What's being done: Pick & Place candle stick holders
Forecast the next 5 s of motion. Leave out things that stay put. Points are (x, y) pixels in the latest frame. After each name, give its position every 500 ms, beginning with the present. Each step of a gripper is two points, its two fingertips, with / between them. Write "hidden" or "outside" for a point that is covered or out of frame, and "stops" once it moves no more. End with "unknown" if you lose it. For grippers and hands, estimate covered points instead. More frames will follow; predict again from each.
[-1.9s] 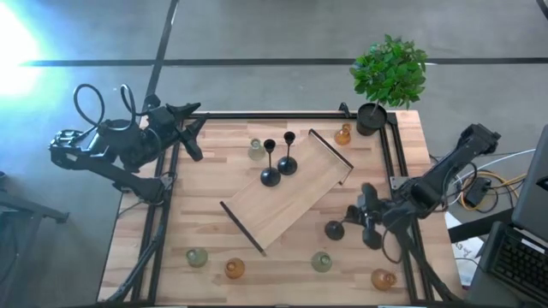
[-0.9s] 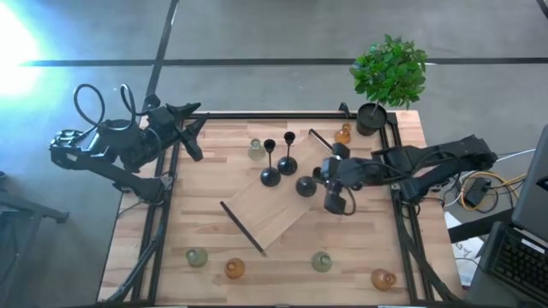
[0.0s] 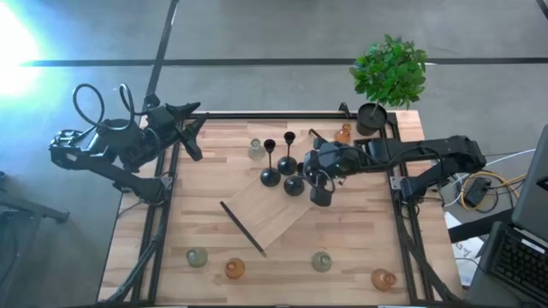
robot's right gripper: (298, 176)/(298, 176) (294, 177)/(294, 177) (291, 175)/(291, 175) (291, 174)/(291, 174) (291, 174)/(291, 174) (291, 176)/(291, 172) (295, 179)/(295, 170) (313, 181)/(314, 172) (342, 177)/(343, 173) (364, 168)/(364, 168) (367, 161)/(367, 161)

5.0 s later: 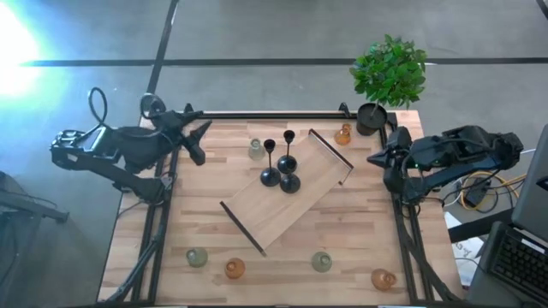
pale green glass candle holder: (256, 151) (256, 151) (256, 151) (256, 151) (256, 151) (256, 151) (256, 151) (256, 151) (255, 151) (250, 149) (238, 152)
robot's left gripper: (203, 112)/(210, 120) (210, 131)/(216, 138) (221, 137)/(226, 145) (228, 126)/(233, 132) (237, 129)/(244, 132) (244, 137)/(251, 139) (246, 139)/(252, 141) (248, 140)/(252, 142) (250, 141)/(251, 141) (247, 141)/(247, 141) (230, 140)/(230, 140)
robot's right gripper: (367, 161)/(367, 161) (367, 155)/(367, 155) (373, 150)/(373, 150) (372, 150)/(372, 150) (372, 151)/(372, 151) (370, 153)/(370, 153) stops

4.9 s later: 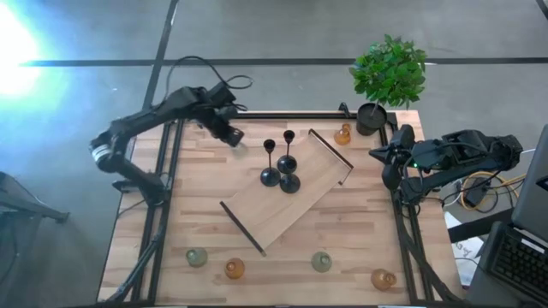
pale green glass candle holder: (238, 148) (239, 169) (240, 189) (240, 196) (238, 197) (237, 197) (238, 200) stops
robot's left gripper: (233, 140)/(233, 140) (223, 148)/(224, 148) (232, 178)/(232, 178) (235, 183)/(235, 184) (232, 185)/(232, 186) (233, 186)/(233, 187) (232, 190)/(232, 190) (234, 192)/(234, 193) stops

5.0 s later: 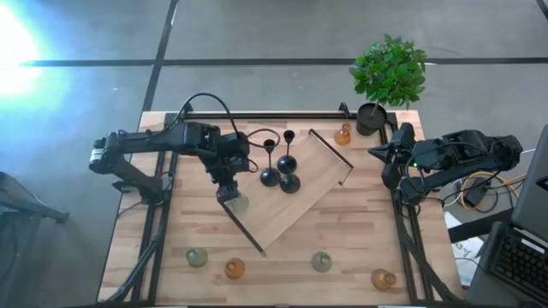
robot's left gripper: (235, 191)/(236, 195) (234, 187)/(235, 191) (213, 170)/(215, 175) (208, 197)/(211, 201) (203, 152)/(207, 156) (182, 129)/(186, 133) (178, 127)/(182, 131) (177, 127)/(181, 131) (180, 133)/(183, 137) stops
robot's right gripper: (368, 152)/(368, 152) (368, 152)/(368, 152) (369, 152)/(369, 152) (372, 147)/(372, 146) (379, 133)/(379, 133) (351, 91)/(351, 91) (352, 112)/(352, 112) (369, 142)/(369, 142) (367, 156)/(367, 156) (362, 140)/(362, 140) (365, 144)/(365, 144)

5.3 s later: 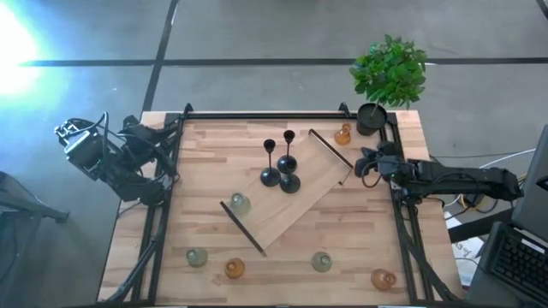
robot's left gripper: (178, 129)/(182, 133) (190, 168)/(192, 174) (207, 219)/(205, 225) (220, 241)/(217, 246) (224, 264)/(221, 269) (223, 271)/(220, 275) (227, 270)/(223, 273) (227, 266)/(224, 270) (232, 264)/(231, 264) stops

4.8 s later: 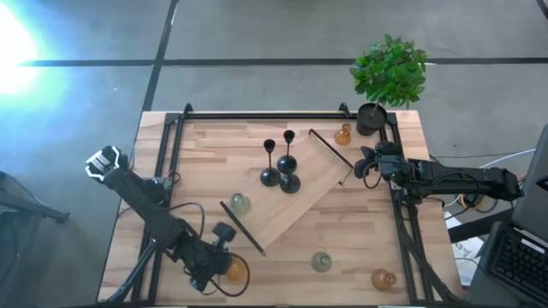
amber glass candle holder: (235, 270) (245, 251) (254, 232) (261, 217) stops
robot's left gripper: (230, 263)/(230, 263) (221, 256)/(221, 256) (238, 227)/(238, 228) (257, 208)/(257, 209) (260, 208)/(260, 209) (257, 209)/(257, 209) (255, 211)/(255, 212) (256, 210)/(254, 214) (256, 211)/(254, 215) (256, 208)/(254, 212) (248, 195)/(246, 200)

